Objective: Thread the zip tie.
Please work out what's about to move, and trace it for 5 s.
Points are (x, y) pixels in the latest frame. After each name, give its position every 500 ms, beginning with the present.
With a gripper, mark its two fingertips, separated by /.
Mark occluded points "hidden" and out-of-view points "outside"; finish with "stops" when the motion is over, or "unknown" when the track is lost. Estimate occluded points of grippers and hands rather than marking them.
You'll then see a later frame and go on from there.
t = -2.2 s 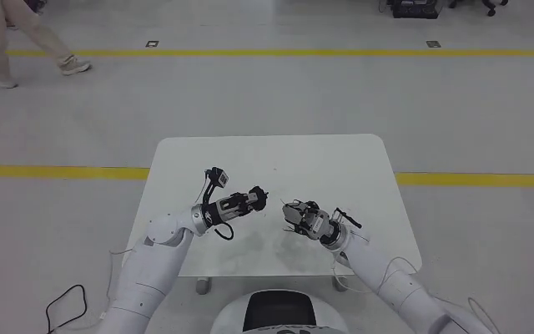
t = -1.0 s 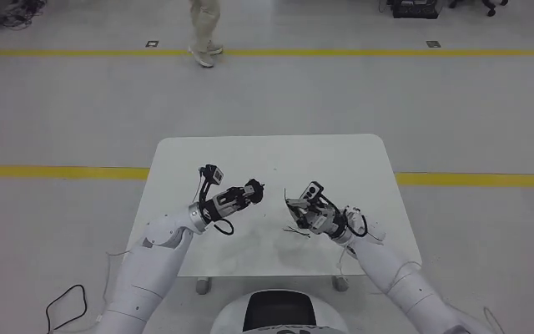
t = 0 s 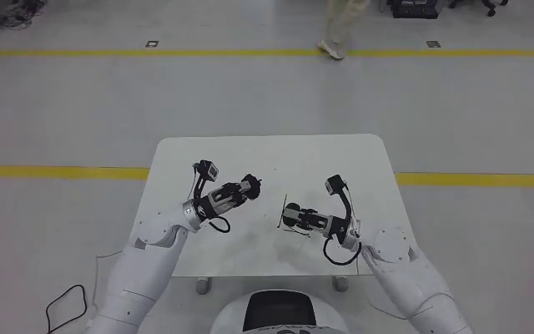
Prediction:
black zip tie: (283, 211) (282, 207) (282, 207) (282, 209) (283, 212) (284, 216) (285, 220) (285, 224) (287, 226) (289, 228) (291, 230)
black zip tie: (255, 183) (257, 183) (263, 186) (268, 189) (270, 193) (272, 196) (271, 199) (270, 201) hidden hidden hidden
robot's left gripper: (258, 182)/(258, 181) (261, 180)/(261, 180) (268, 185)/(268, 184) (272, 189)/(272, 189) (273, 192)/(273, 192) (276, 196)/(276, 196) (270, 194)/(270, 194) (273, 200)/(273, 200) (268, 204)/(268, 204) stops
robot's right gripper: (282, 211)/(282, 211) (281, 206)/(282, 206) (282, 205)/(283, 205) (283, 205)/(283, 204) (282, 207)/(283, 207) (284, 214)/(284, 214) (286, 217)/(287, 217) (285, 222)/(285, 221) (289, 227)/(289, 227) stops

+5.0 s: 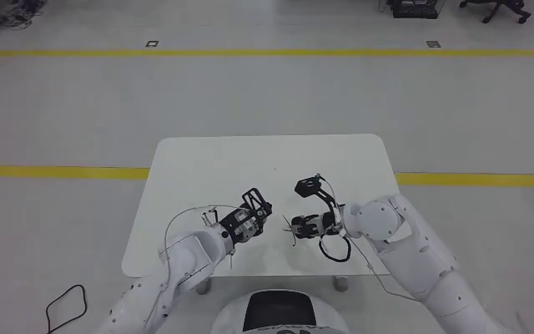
robot's left gripper: (268, 207)/(268, 207) (274, 212)/(274, 213) (270, 210)/(270, 211) (273, 213)/(273, 213) (275, 215)/(275, 216) (276, 216)/(276, 216) (276, 216)/(277, 216) (275, 215)/(275, 215) (276, 216)/(276, 216) (277, 218)/(277, 218) (279, 220)/(279, 220)

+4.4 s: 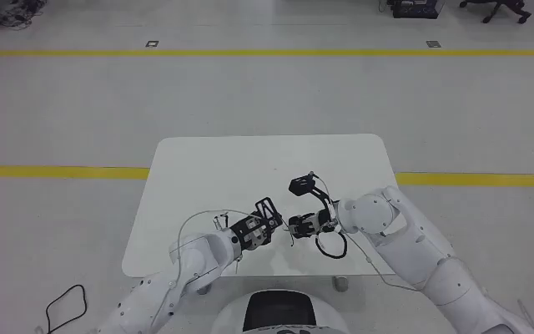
black zip tie: (290, 229) (289, 229) (289, 229) (289, 229) (293, 223) (296, 217) (299, 211) (294, 204) (276, 184) (277, 180) (288, 181)
black zip tie: hidden hidden hidden hidden hidden hidden (287, 210) (286, 203) (274, 190) (276, 187) (287, 189)
robot's left gripper: (277, 217)/(277, 218) (279, 219)/(279, 219) (281, 223)/(281, 223) (280, 222)/(280, 222) (278, 221)/(278, 222) (283, 221)/(283, 221) (289, 207)/(289, 207) (287, 201)/(287, 201) (274, 186)/(273, 185) (277, 186)/(277, 185) (292, 189)/(292, 188)
robot's right gripper: (289, 229)/(289, 229) (288, 230)/(289, 230) (288, 230)/(289, 230) (288, 229)/(289, 229) (281, 230)/(308, 217) (293, 223)/(319, 212) (318, 220)/(323, 210) (329, 210)/(317, 210) (348, 186)/(314, 202) (351, 177)/(310, 199) (342, 173)/(300, 200)

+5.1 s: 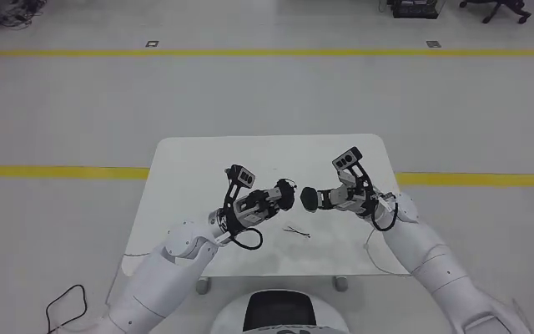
robot's right gripper: (342, 173)/(300, 200) (335, 165)/(295, 204) (336, 163)/(294, 204) (316, 174)/(293, 199) (308, 181)/(295, 195) (306, 184)/(298, 192) (301, 187)/(301, 188) (301, 187)/(300, 187) (302, 184)/(302, 184) stops

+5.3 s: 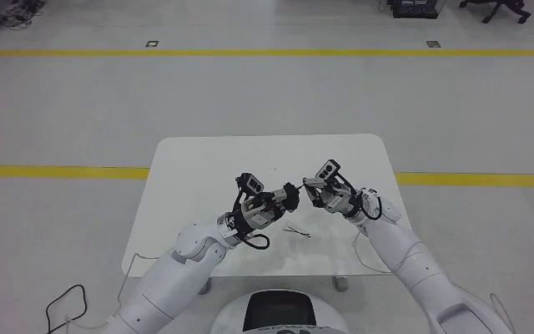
black zip tie: (296, 190) (296, 190) (296, 191) (296, 191) (296, 192) (296, 192) (296, 193) (296, 194) (292, 190) (288, 187) (285, 187)
black zip tie: (294, 191) (294, 191) (294, 191) (294, 191) (294, 191) (294, 191) (294, 191) (294, 191) (290, 185) (285, 180) (281, 178)
robot's left gripper: (297, 190)/(297, 190) (297, 190)/(297, 190) (297, 190)/(297, 190) (297, 190)/(297, 190) (297, 190)/(297, 190) (297, 190)/(297, 190) (297, 190)/(297, 190) (297, 190)/(297, 190) (289, 180)/(288, 179) (287, 177)/(287, 177) (283, 175)/(282, 175)
robot's right gripper: (303, 182)/(302, 182) (302, 181)/(302, 182) (302, 181)/(302, 181) (301, 181)/(301, 181) (300, 181)/(299, 182) (299, 181)/(299, 182) (300, 180)/(300, 180) (312, 167)/(303, 177) (334, 156)/(299, 189) (339, 157)/(301, 187) (343, 157)/(304, 187)

